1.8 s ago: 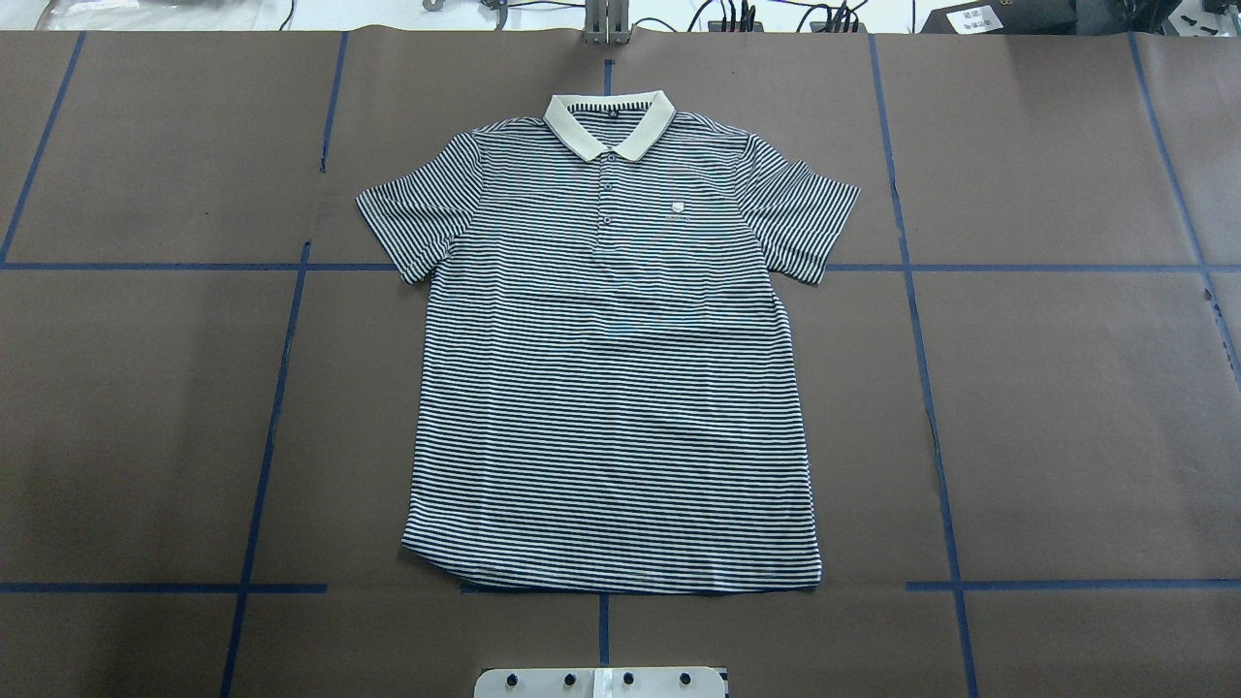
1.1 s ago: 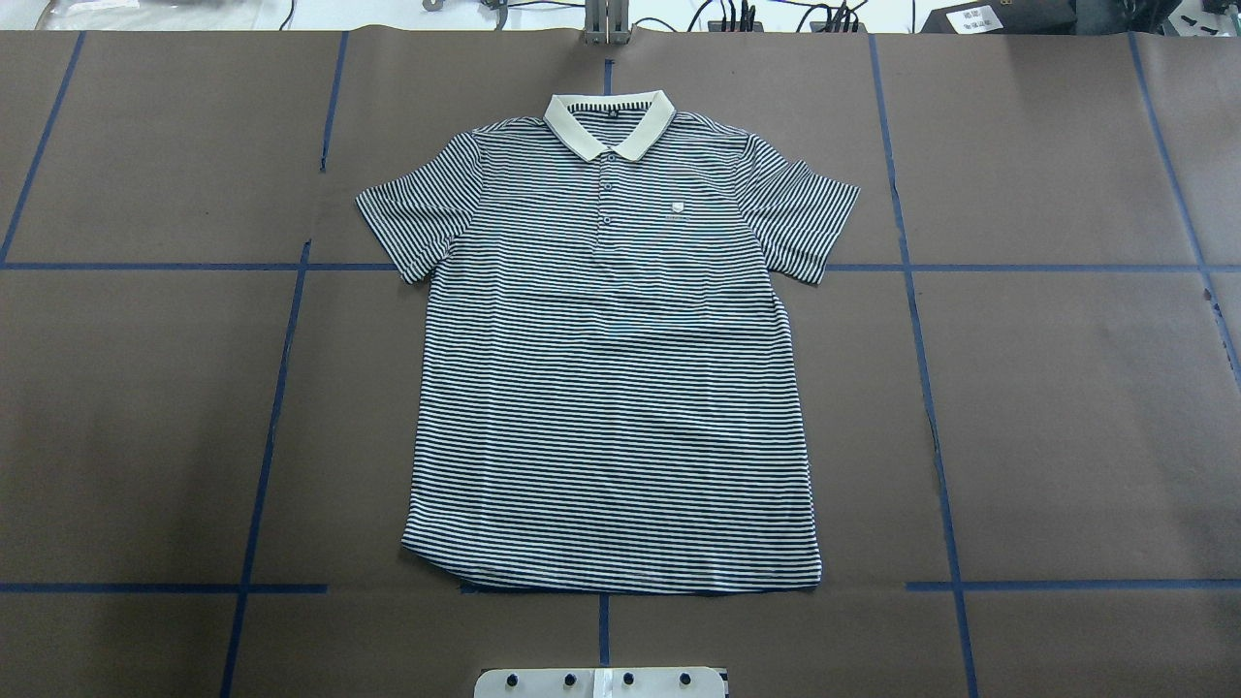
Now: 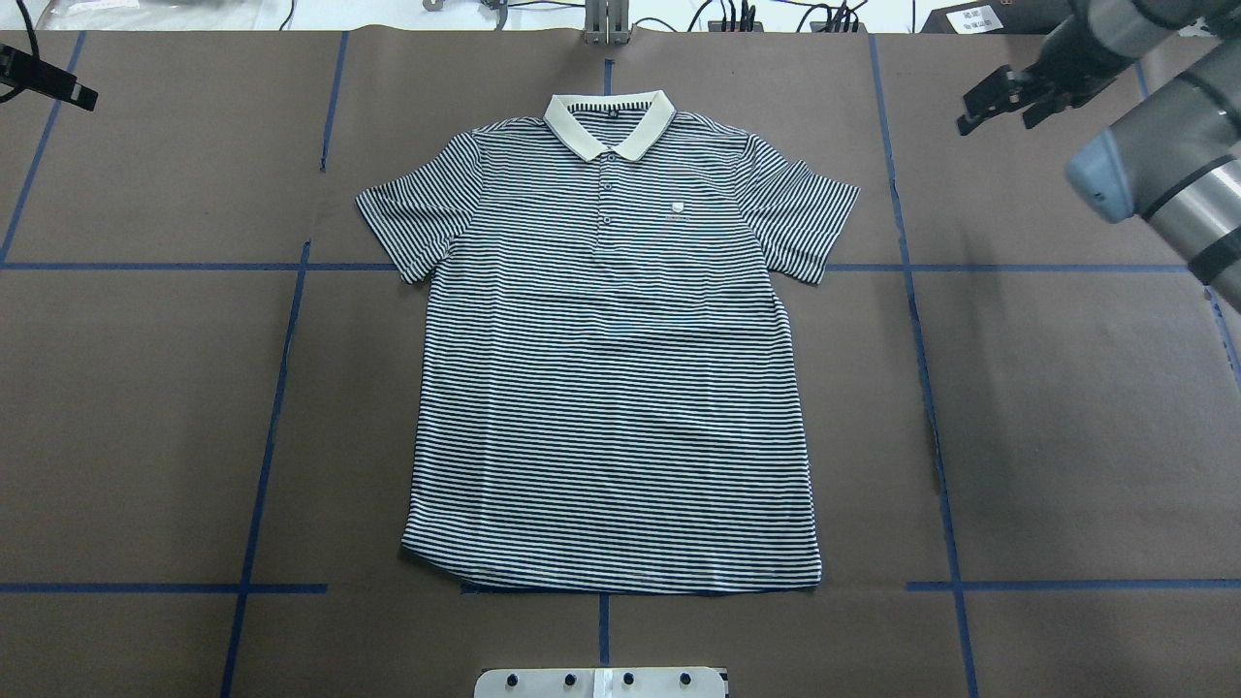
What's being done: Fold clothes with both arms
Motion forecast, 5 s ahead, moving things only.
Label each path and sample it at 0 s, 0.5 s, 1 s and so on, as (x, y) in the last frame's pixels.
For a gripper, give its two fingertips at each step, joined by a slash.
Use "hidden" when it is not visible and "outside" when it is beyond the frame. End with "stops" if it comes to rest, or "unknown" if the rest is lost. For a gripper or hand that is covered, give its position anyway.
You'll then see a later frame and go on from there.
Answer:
robot's left gripper: (23, 80)/(87, 102) (99, 82)/(165, 92) (125, 83)/(190, 87) (131, 73)/(196, 77) stops
robot's right gripper: (963, 132)/(1023, 125) (815, 154)/(876, 154) (816, 162)/(876, 162) (824, 178)/(884, 176) (831, 190)/(891, 187) (826, 198)/(884, 194) (835, 202)/(871, 198) (848, 187)/(854, 186) (831, 172)/(832, 172) (731, 187)/(731, 187) (668, 160)/(668, 160)

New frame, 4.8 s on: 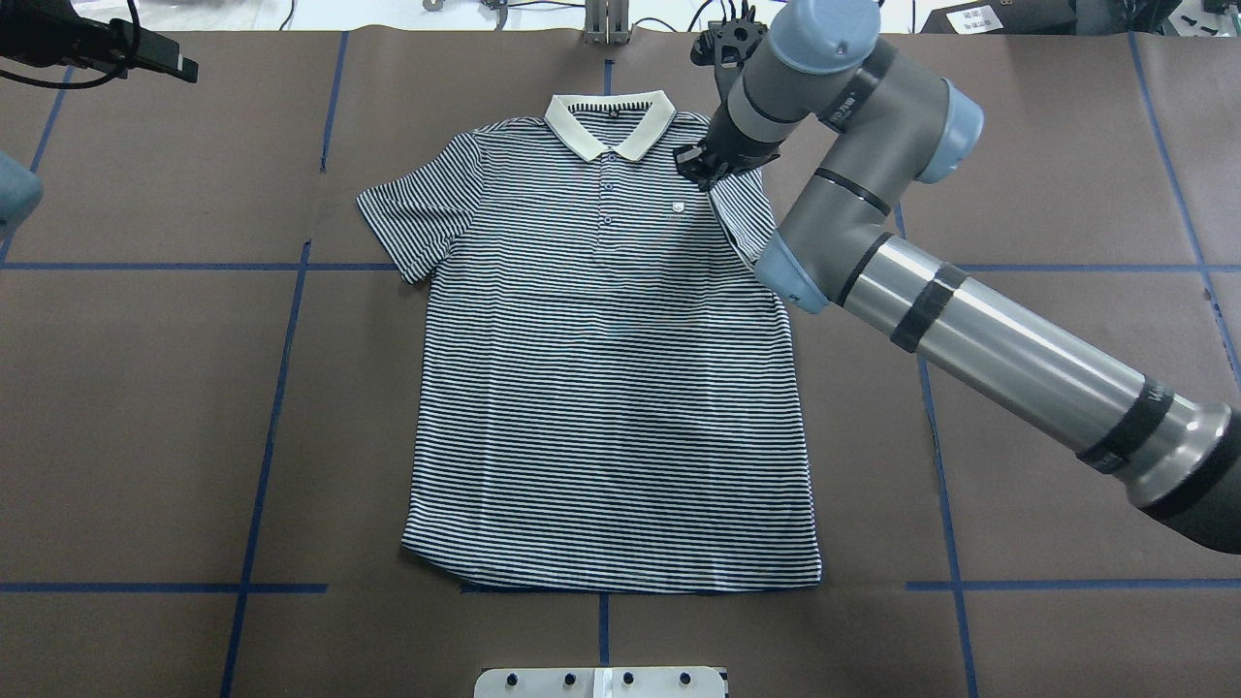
robot's left gripper: (128, 71)/(193, 75) (129, 72)/(194, 76) (167, 83)/(232, 85) (271, 154)/(336, 143) (326, 194)/(392, 183) (331, 197)/(395, 188) (342, 199)/(401, 191) (365, 196)/(389, 193) (392, 183)/(393, 183) (465, 163)/(466, 163) (528, 148)/(531, 148)
robot's right gripper: (679, 171)/(680, 171) (660, 155)/(661, 155) (634, 163)/(676, 161) (687, 188)/(758, 191) (717, 185)/(790, 191) stops

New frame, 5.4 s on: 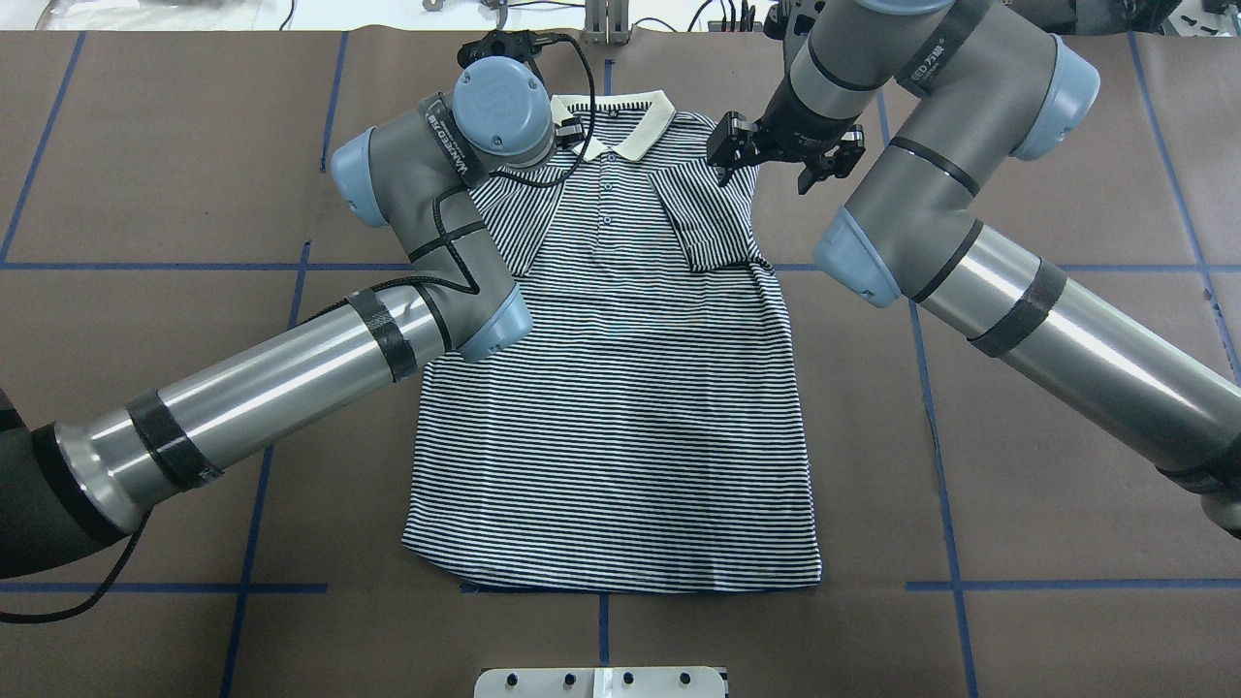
robot's left gripper: (519, 154)/(555, 146) (492, 171)/(557, 156) (398, 230)/(470, 220) (365, 255)/(441, 246) (369, 262)/(446, 252) (373, 260)/(451, 251) (373, 260)/(451, 250) (373, 260)/(451, 251) (373, 264)/(451, 254) (415, 393)/(488, 366) (408, 507)/(480, 472)
robot's right gripper: (724, 181)/(796, 188) (756, 210)/(829, 217) (807, 340)/(876, 354) (801, 483)/(871, 500) (781, 540)/(852, 556) (773, 554)/(845, 570) (783, 560)/(821, 568) (791, 561)/(807, 564) (794, 564)/(796, 564) (784, 561)/(786, 561) (783, 553)/(785, 554)

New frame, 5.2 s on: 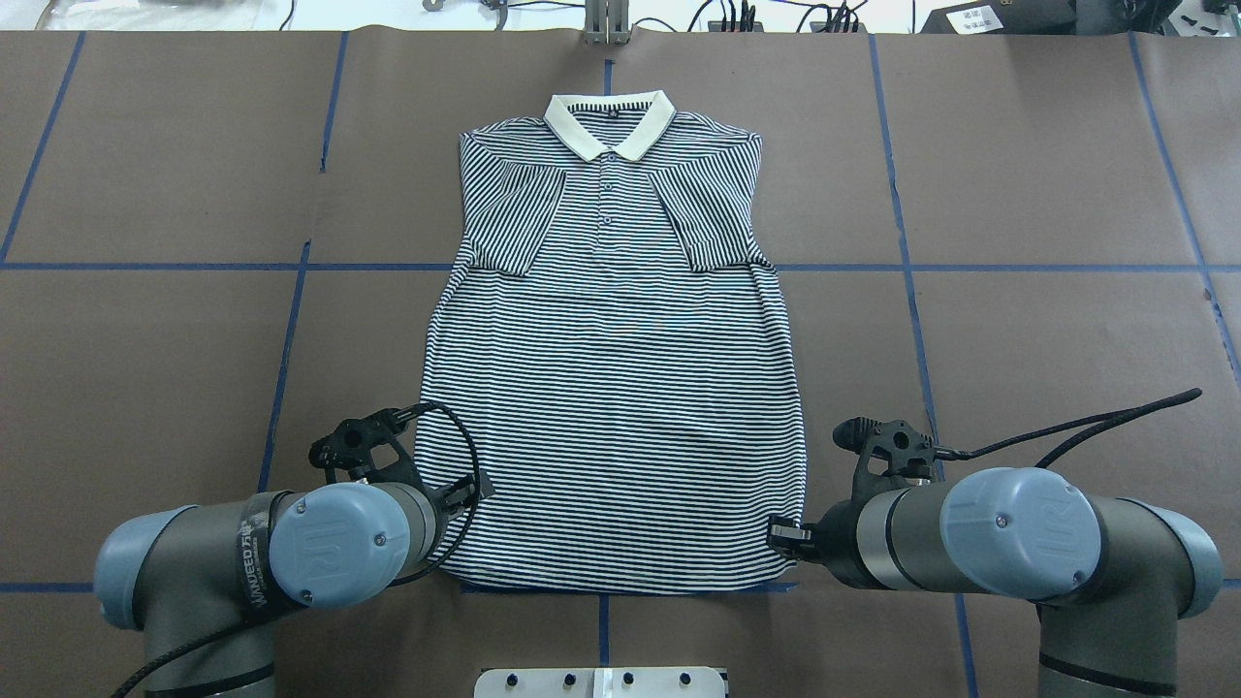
striped polo shirt: (611, 359) (611, 359) (611, 359) (611, 359) (610, 360) (608, 372) (606, 419) (605, 400) (603, 338) (600, 310) (597, 294)
robot's left gripper: (398, 529)/(469, 493) (381, 544)/(452, 508) (385, 563)/(453, 527) (405, 554)/(433, 540) (421, 547)/(422, 546) (414, 564)/(415, 564) (400, 631)/(401, 631) (397, 596)/(399, 596) (389, 416)/(391, 415) (402, 315)/(403, 314) (401, 239)/(402, 239)
robot's right gripper: (784, 547)/(787, 548) (785, 540)/(788, 541) (784, 539)/(786, 540) (785, 539)/(787, 540) (787, 539)/(790, 540) (795, 555)/(798, 556) (816, 630)/(819, 630) (810, 557)/(812, 558) (793, 375)/(796, 376) (775, 257)/(777, 258) (754, 189)/(755, 190)

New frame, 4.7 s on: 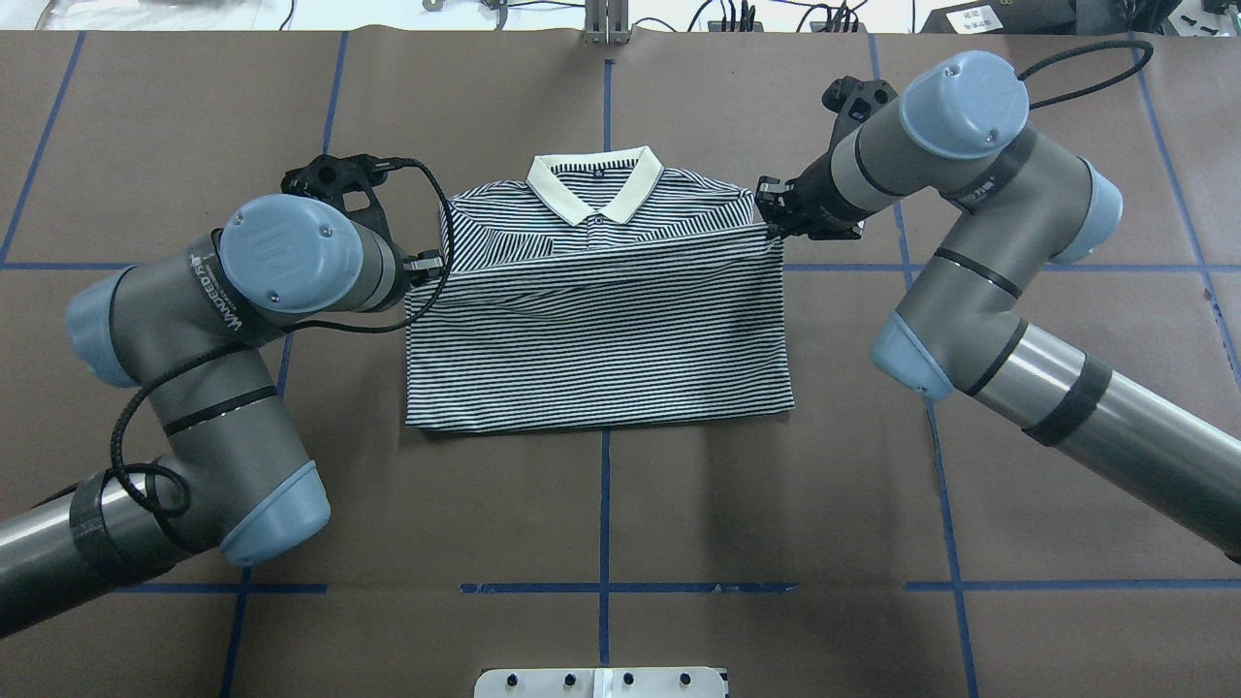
robot's left gripper: (403, 284)/(404, 284) (400, 232)/(401, 232) (422, 215)/(423, 215) (427, 213)/(427, 213) (428, 212)/(429, 212) (431, 210)/(436, 208) (397, 212)/(456, 195) (399, 207)/(466, 187) (422, 209)/(490, 188) stops
robot's right gripper: (771, 233)/(773, 234) (748, 182)/(750, 183) (743, 169)/(745, 170) (746, 164)/(748, 165) (738, 168)/(740, 169) (735, 173)/(737, 174) (724, 165)/(763, 180) (720, 185)/(780, 207) (731, 286)/(795, 308) (729, 346)/(795, 364) (742, 355)/(806, 371)

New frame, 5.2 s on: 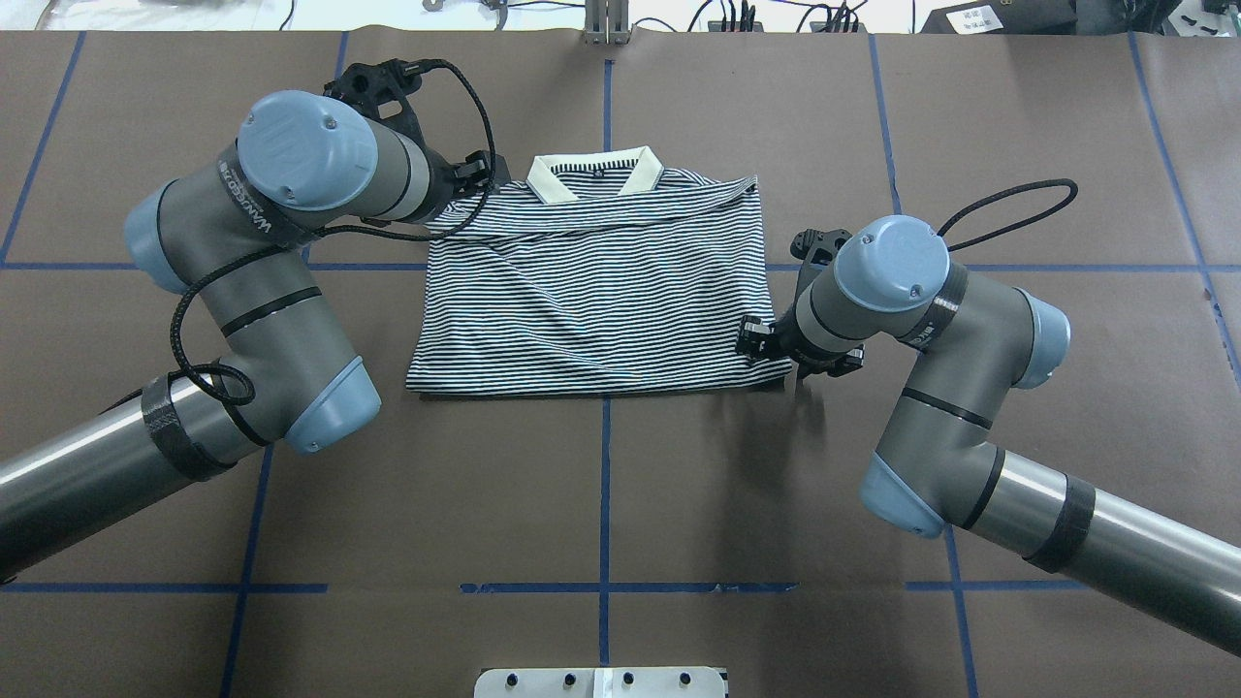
striped polo shirt: (599, 289) (614, 302) (630, 315) (668, 369) (733, 473) (748, 496) stops
robot's left gripper: (423, 208)/(493, 185) (423, 209)/(492, 186) (426, 209)/(496, 185) (430, 209)/(500, 185) (440, 220)/(509, 196) (466, 278)/(536, 255) (495, 425)/(563, 392) (501, 491)/(567, 453) (494, 521)/(560, 483) (507, 527)/(558, 497) (520, 510)/(548, 494)
robot's right gripper: (748, 358)/(801, 371) (776, 359)/(777, 360) (787, 367)/(788, 367) (843, 503)/(845, 503) (896, 676)/(899, 676) (865, 663)/(926, 669) (824, 552)/(901, 568) (776, 480)/(849, 508) (772, 459)/(844, 490) (786, 444)/(858, 478) (790, 436)/(862, 471)

